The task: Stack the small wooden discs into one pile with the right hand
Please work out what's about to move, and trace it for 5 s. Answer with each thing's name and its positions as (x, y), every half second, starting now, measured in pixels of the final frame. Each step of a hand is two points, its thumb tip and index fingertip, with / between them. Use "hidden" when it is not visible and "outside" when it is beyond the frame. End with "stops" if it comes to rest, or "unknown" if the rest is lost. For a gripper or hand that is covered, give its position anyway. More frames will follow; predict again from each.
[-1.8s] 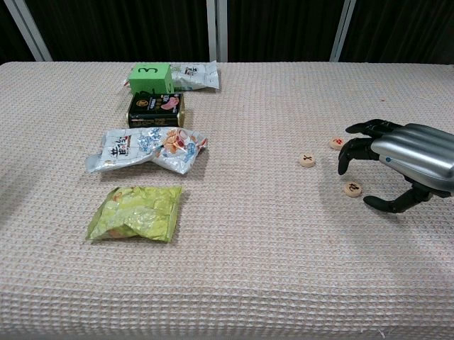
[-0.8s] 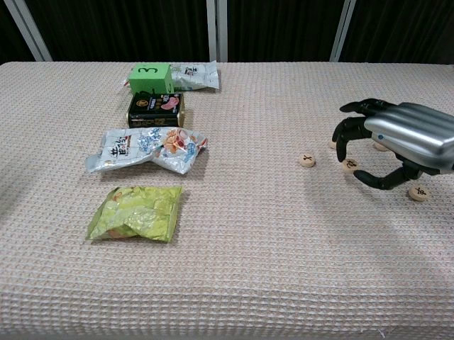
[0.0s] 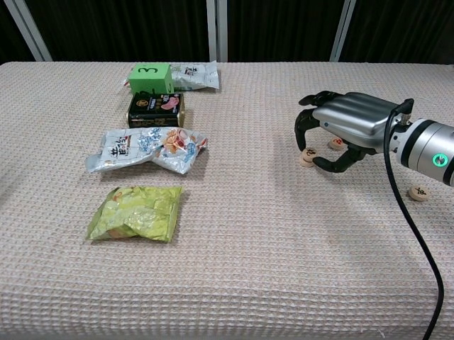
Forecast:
wooden disc with red character: (337, 143) (337, 143) (337, 143) (337, 143) (337, 143) (337, 143) (335, 136) (324, 141) (314, 149) (310, 151) (309, 151)
right robot hand: (314, 161)/(303, 149) (313, 163)/(302, 152) (313, 161)/(300, 150) (328, 152)/(311, 135) (340, 148)/(324, 128) (341, 149)/(330, 134) (339, 143)/(330, 130) (329, 148)/(318, 135) (319, 155)/(308, 142) (316, 155)/(304, 144) (320, 153)/(303, 135)

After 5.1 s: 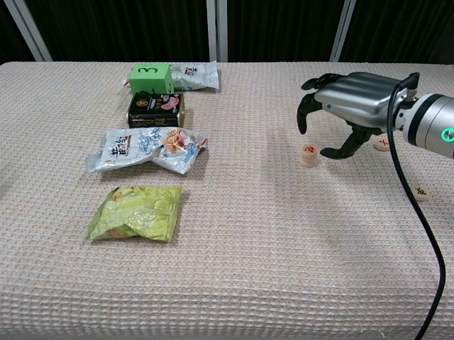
wooden disc with red cross mark: (383, 144) (383, 144) (383, 144) (374, 136) (351, 134) (320, 140) (313, 145) (310, 145) stops
right robot hand: (321, 152)/(303, 132) (392, 144)/(376, 123) (392, 153)/(380, 136) (378, 145)/(369, 130) (353, 142)/(344, 128) (324, 148)/(313, 135) (317, 153)/(306, 140) (314, 153)/(302, 140) (330, 144)/(313, 123) (387, 158)/(366, 127) (432, 203)/(415, 178)

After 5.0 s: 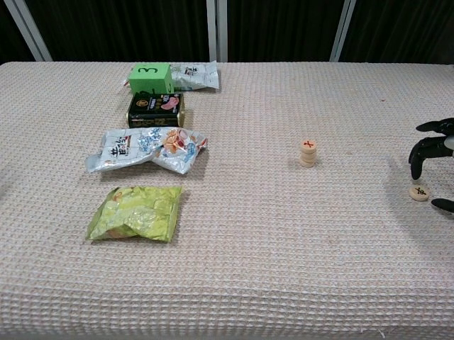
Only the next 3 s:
wooden disc with black character: (419, 193) (417, 191) (387, 136) (336, 133) (314, 137) (312, 139) (311, 140)
right robot hand: (432, 203)/(415, 178) (419, 202)/(407, 185) (389, 147)/(380, 130) (339, 143)/(329, 128) (317, 145)/(307, 132) (316, 148)/(305, 135) (318, 143)/(302, 126)

